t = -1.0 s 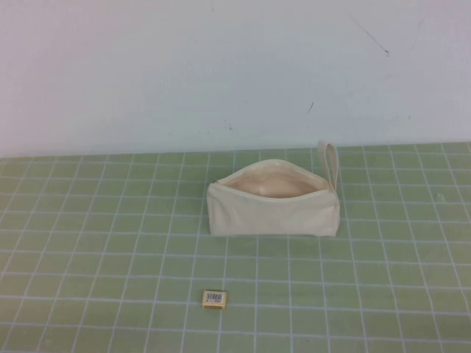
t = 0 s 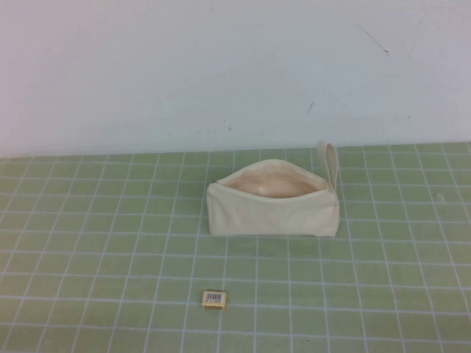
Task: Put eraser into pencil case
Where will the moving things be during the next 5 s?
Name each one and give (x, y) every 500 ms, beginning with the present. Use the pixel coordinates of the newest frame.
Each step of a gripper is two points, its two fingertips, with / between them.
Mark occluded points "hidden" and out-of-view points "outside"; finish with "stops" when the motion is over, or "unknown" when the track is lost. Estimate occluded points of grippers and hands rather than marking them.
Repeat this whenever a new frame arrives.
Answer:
robot's left gripper: outside outside outside (68, 255)/(68, 255) (183, 304)/(183, 304) (217, 298)/(218, 299) (214, 286)/(220, 302) (208, 290)/(214, 311) (205, 295)/(210, 305) (247, 181)/(256, 190) (253, 159)/(273, 178)

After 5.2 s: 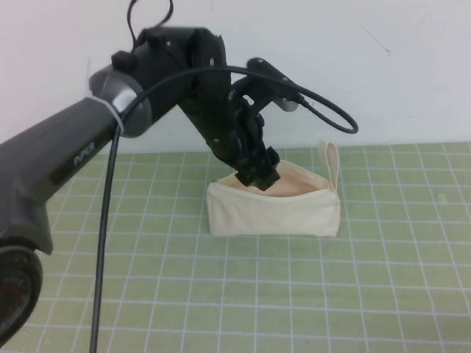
robot's left gripper: (246, 162)/(265, 182) outside outside outside (62, 265)/(63, 265) (41, 321)/(41, 321) outside outside outside stops

